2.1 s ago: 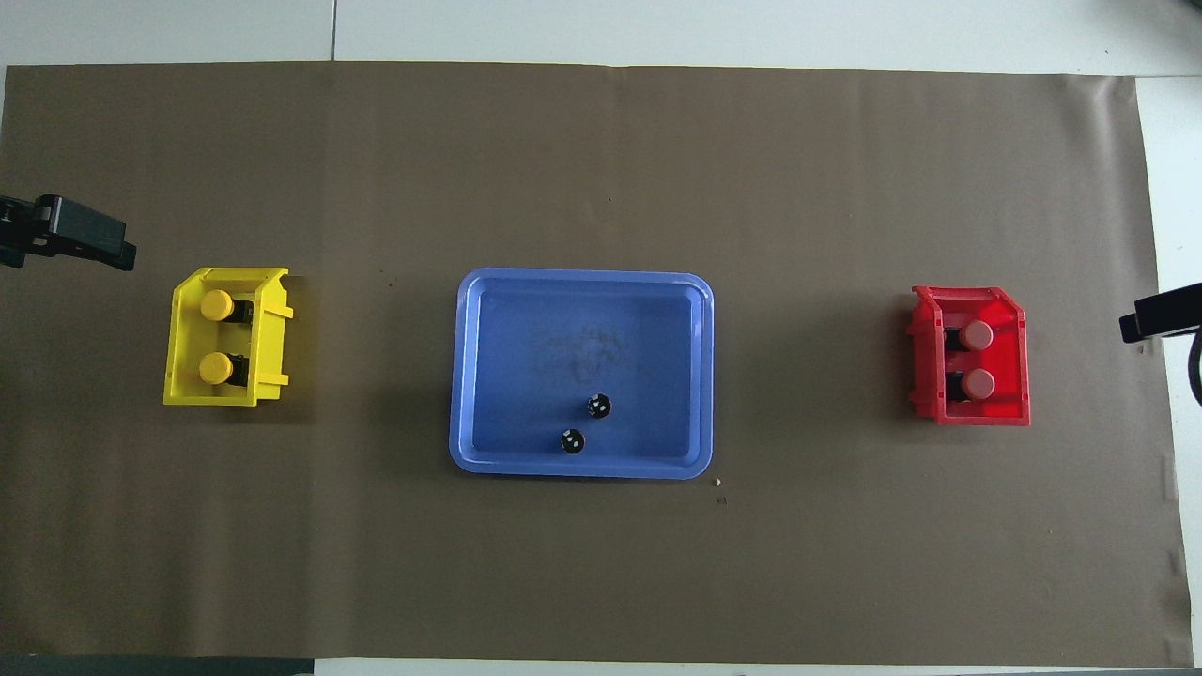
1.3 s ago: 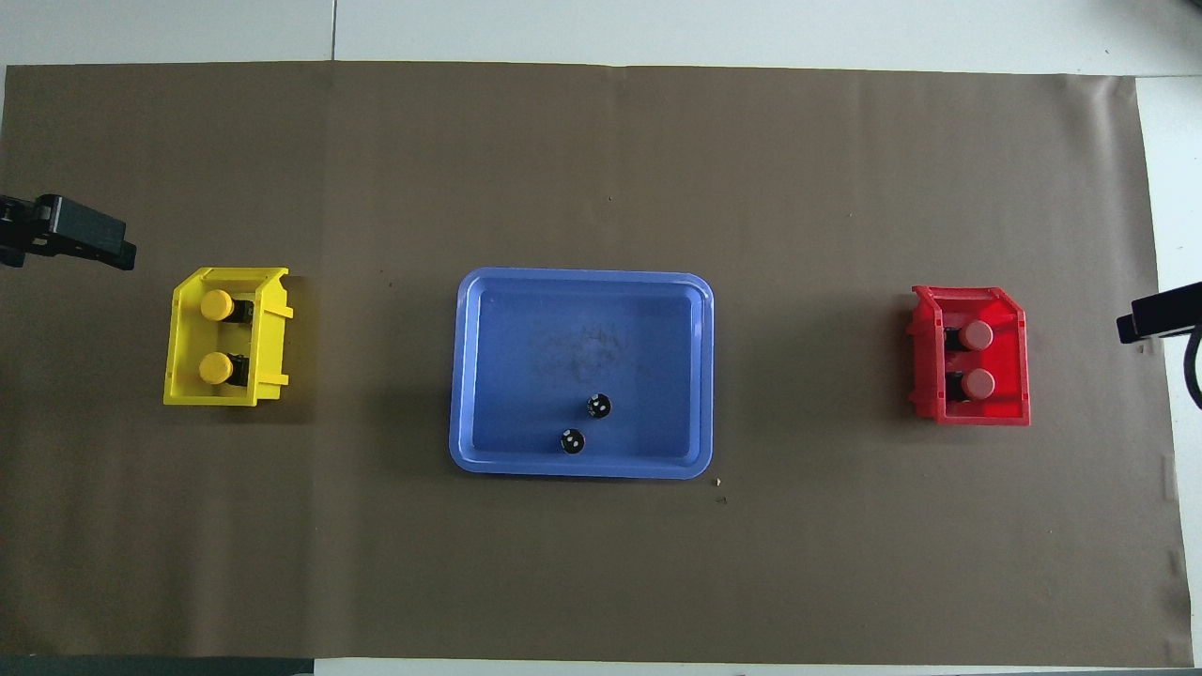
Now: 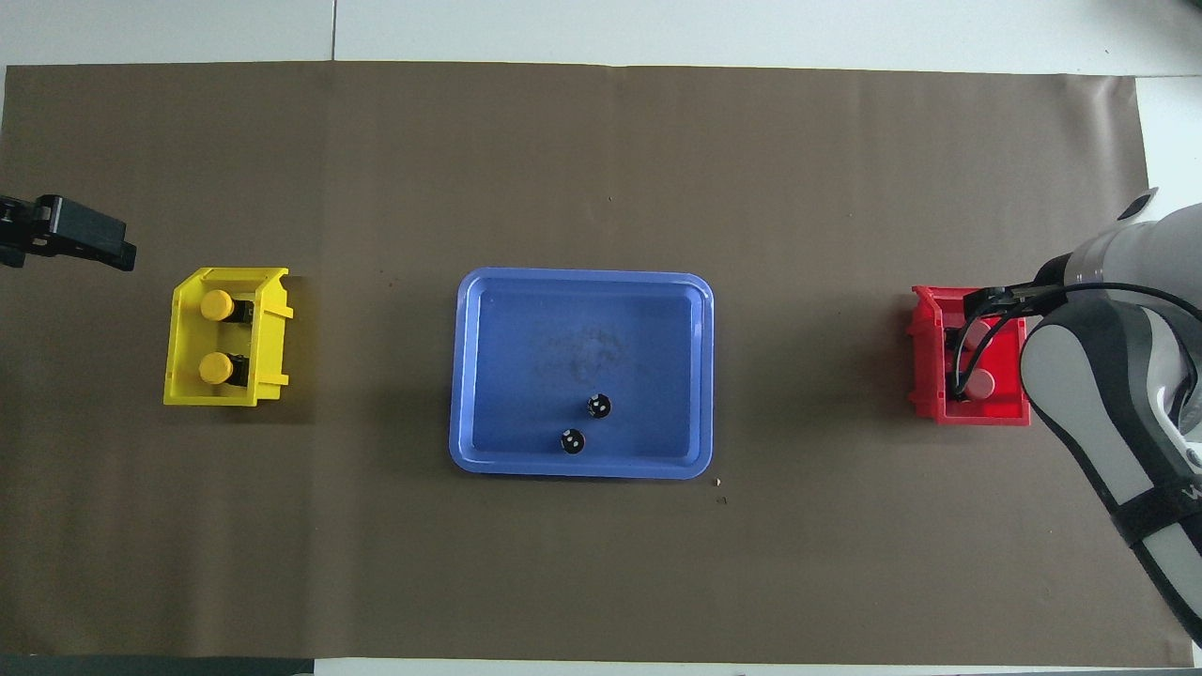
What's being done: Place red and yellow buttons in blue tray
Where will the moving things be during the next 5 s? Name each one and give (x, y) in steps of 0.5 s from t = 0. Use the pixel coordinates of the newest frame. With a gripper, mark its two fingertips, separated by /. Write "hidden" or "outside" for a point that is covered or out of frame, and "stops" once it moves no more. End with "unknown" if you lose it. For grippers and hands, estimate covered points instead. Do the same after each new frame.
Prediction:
red push button: (971, 336) (971, 336) (973, 335) (975, 334) hidden hidden hidden (594, 334) stops
yellow push button: (225, 306) (225, 306) (225, 306) (225, 306) (225, 306) (225, 306) (225, 306) (225, 306) (204, 278) (363, 263) hidden
robot's left gripper: (121, 256)/(16, 254) (122, 257)/(17, 255) (122, 257)/(18, 255) (124, 266)/(19, 265) (130, 272)/(32, 273) (193, 298)/(135, 301) (221, 295)/(168, 298) (235, 303)/(199, 306) (177, 261)/(140, 262) (438, 273)/(405, 279) (528, 321)/(498, 327)
robot's right gripper: (1023, 306)/(970, 309) (1001, 319)/(956, 322) (990, 331)/(950, 334) (1014, 319)/(982, 323) (864, 269)/(827, 272) (641, 318)/(610, 314) (612, 336)/(580, 330) (712, 279)/(636, 264) (1007, 310)/(917, 310) (1045, 353)/(981, 359) (1010, 358)/(961, 364)

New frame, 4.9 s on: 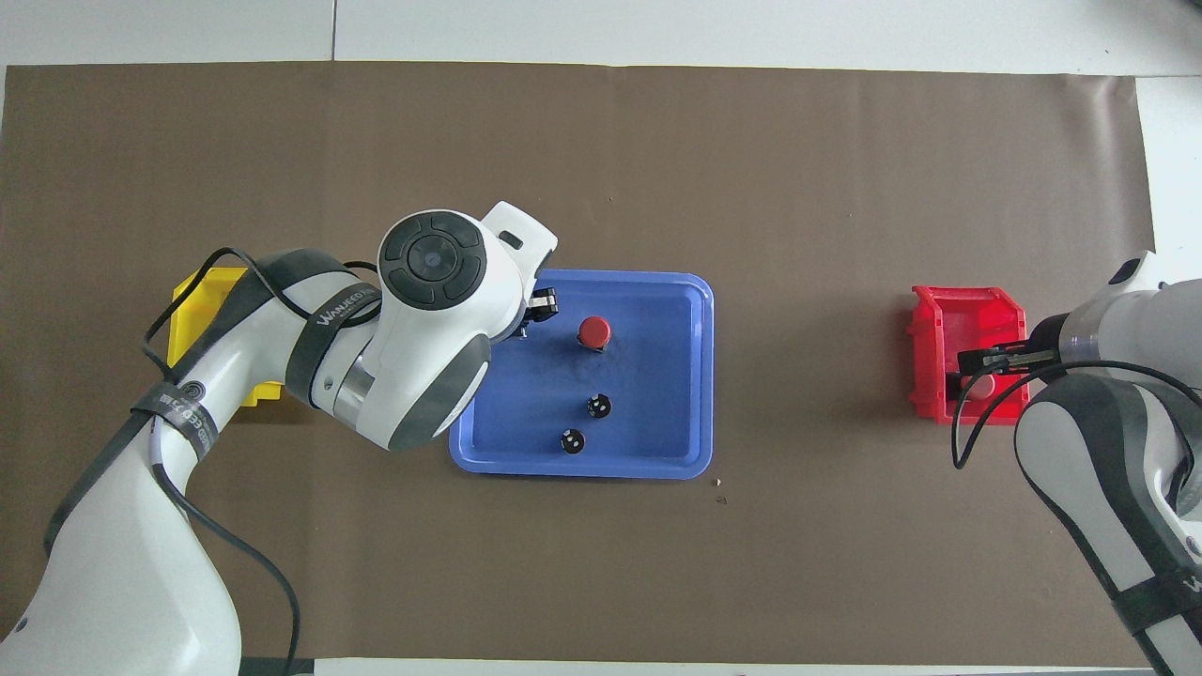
red push button: (971, 385) (971, 385) (971, 385) (976, 380) (986, 372) hidden hidden (674, 323) stops
yellow push button: hidden (223, 368) hidden (223, 368) (223, 368) (223, 368) (223, 368) (223, 365) (206, 311) (347, 285) (463, 335)
robot's left gripper: (517, 315)/(486, 320) (551, 333)/(519, 339) (522, 300)/(448, 315) (328, 266)/(247, 267) (218, 282)/(150, 284) (219, 327)/(167, 329) (230, 354)/(179, 356) (235, 365)/(189, 367) (208, 307)/(176, 308) (353, 267)/(319, 271) (486, 340)/(455, 345)
robot's right gripper: (1015, 355)/(964, 361) (998, 367)/(951, 375) (1003, 373)/(958, 381) (989, 382)/(960, 387) (1021, 313)/(987, 320) (717, 304)/(684, 302) (691, 312)/(661, 309) (691, 326)/(658, 324) (802, 263)/(724, 250) (1182, 276)/(1070, 267) outside/(1130, 293)

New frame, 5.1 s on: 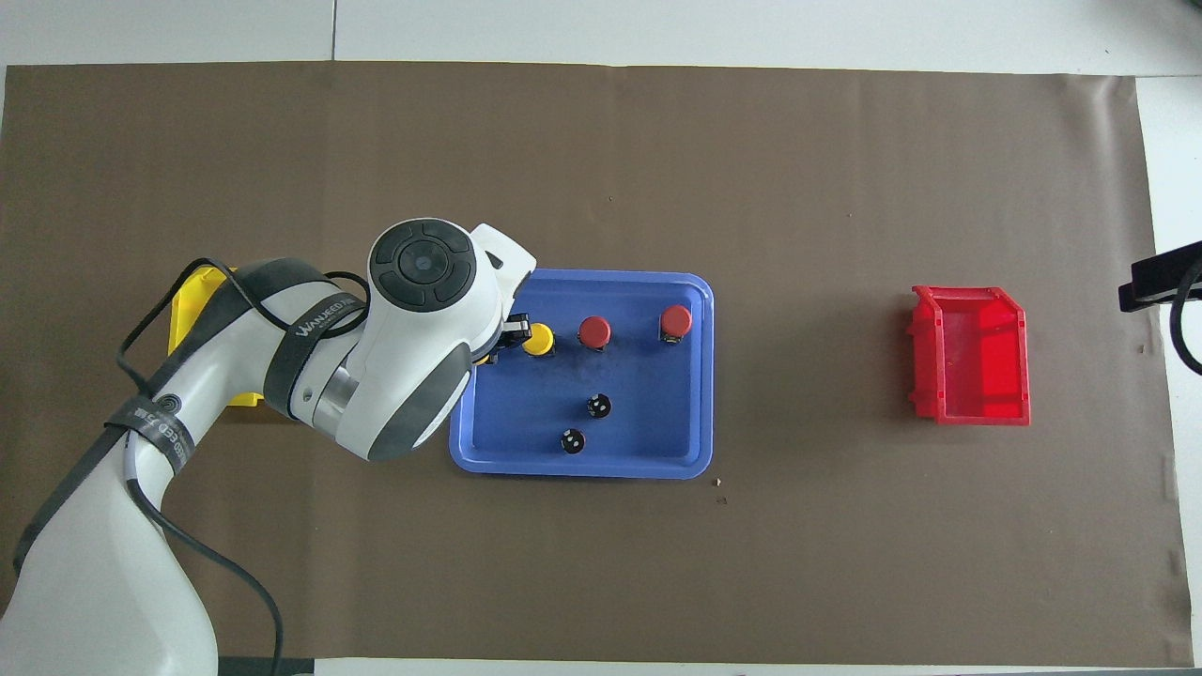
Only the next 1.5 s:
robot's left gripper: (487, 343)/(457, 348) (495, 340)/(455, 347) (398, 272)/(319, 281) (206, 252)/(115, 254)

